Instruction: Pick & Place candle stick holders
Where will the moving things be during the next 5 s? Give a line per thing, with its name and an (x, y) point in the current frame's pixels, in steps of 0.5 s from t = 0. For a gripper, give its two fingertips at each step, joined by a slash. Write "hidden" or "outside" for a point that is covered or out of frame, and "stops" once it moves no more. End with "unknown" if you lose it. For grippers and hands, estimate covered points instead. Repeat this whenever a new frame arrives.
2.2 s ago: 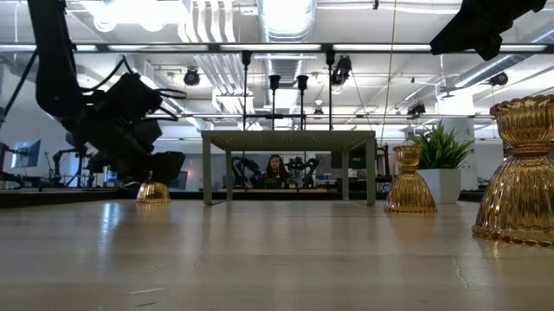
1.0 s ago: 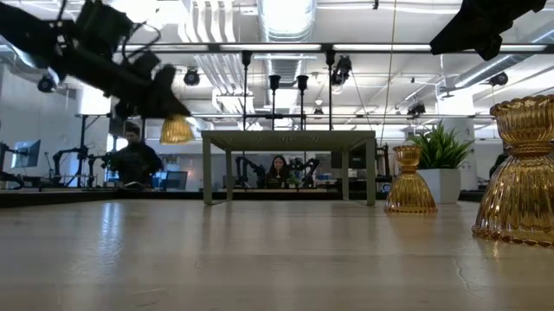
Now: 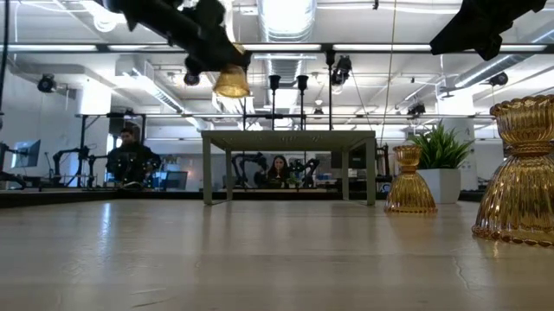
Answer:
amber glass candlestick holder: (233, 71) (252, 97) (254, 110) (252, 114) (252, 115) (255, 115) (255, 115) (259, 113) (263, 113) stops
robot's left gripper: (244, 71)/(247, 66) (266, 95)/(269, 93) (265, 108)/(270, 107) (260, 112)/(265, 112) (259, 114)/(264, 114) (262, 115)/(266, 115) (263, 114)/(267, 114) (267, 110)/(271, 109) (274, 112)/(278, 111) stops

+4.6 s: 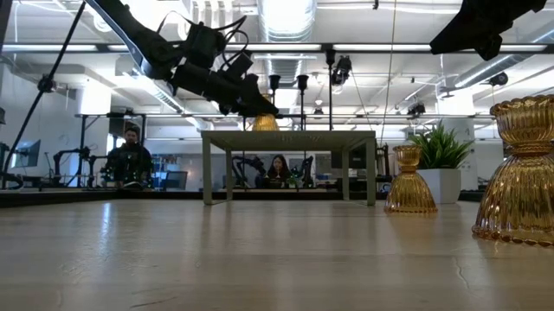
robot's left gripper: (274, 114)/(278, 113) (273, 115)/(277, 114) (272, 116)/(279, 114) (266, 109)/(272, 106) (227, 92)/(230, 87) (184, 33)/(164, 10) (252, 8)/outside (234, 15)/outside (196, 16)/outside (173, 69)/(174, 59) (159, 101)/(164, 97)
robot's right gripper: (430, 48)/(430, 53) (430, 48)/(430, 53) (430, 48)/(430, 53) (430, 48)/(430, 53) (430, 48)/(430, 53) (430, 48)/(430, 53) (430, 48)/(430, 53) outside outside/(429, 3) (446, 83)/(443, 91) (442, 136)/(439, 144)

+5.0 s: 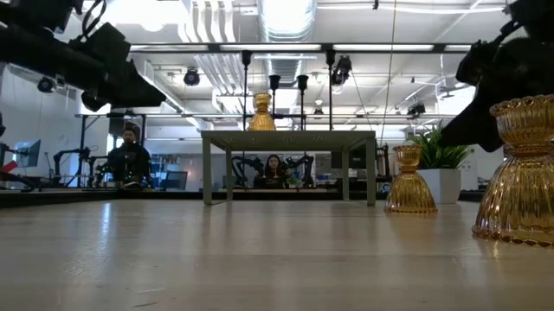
amber glass candlestick holder: (409, 179) (409, 179) (409, 179) (409, 179) (409, 179) (392, 145) (375, 110) (353, 78) (330, 72) (318, 102) (312, 110)
robot's left gripper: (159, 101)/(164, 97) (152, 124)/(157, 122) (143, 149)/(148, 149) stops
robot's right gripper: (442, 136)/(439, 144) (436, 152)/(436, 161) (438, 158)/(436, 165) (436, 159)/(432, 166) (418, 163)/(416, 168) (394, 174)/(396, 176) (358, 157)/(361, 159) (333, 43)/(338, 50) (299, 72)/(305, 76) (301, 102)/(307, 104) (296, 102)/(302, 104)

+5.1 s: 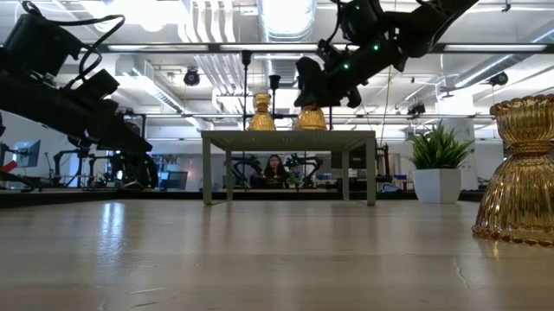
robot's right gripper: (296, 104)/(302, 106) (299, 108)/(305, 110) (301, 110)/(308, 112) (297, 116)/(303, 118) (299, 118)/(305, 119) (299, 118)/(307, 120) (295, 120)/(311, 123) (296, 108)/(313, 112) (297, 87)/(313, 91) (294, 41)/(304, 52) (343, 11)/(343, 28)

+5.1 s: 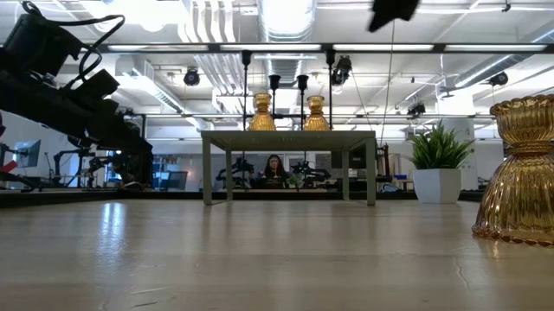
amber glass candlestick holder: (527, 171) (527, 171) (527, 171) (527, 171) (527, 171) (519, 164) (464, 146) (381, 124) (299, 102) (284, 101) (287, 105)
robot's right gripper: (371, 14)/(369, 31) outside/(520, 14) outside outside outside/(517, 154) (513, 153)/(483, 168) (441, 86)/(434, 104) (307, 48)/(314, 58) (271, 86)/(280, 91) (276, 94)/(285, 97) (279, 101)/(289, 103)

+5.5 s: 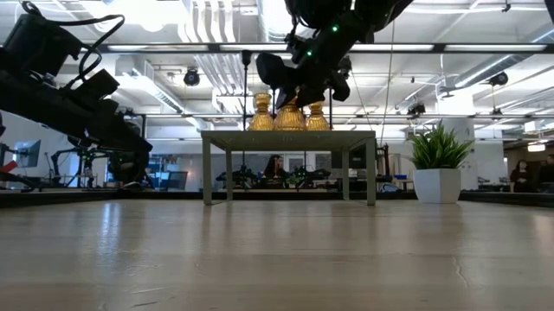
robot's right gripper: (279, 107)/(288, 108) (281, 108)/(290, 110) (281, 111)/(290, 113) (276, 111)/(295, 115) (275, 110)/(296, 115) (272, 109)/(298, 115) (270, 104)/(298, 111) (271, 96)/(299, 103) (281, 61)/(306, 73) outside (369, 6)/(370, 8)

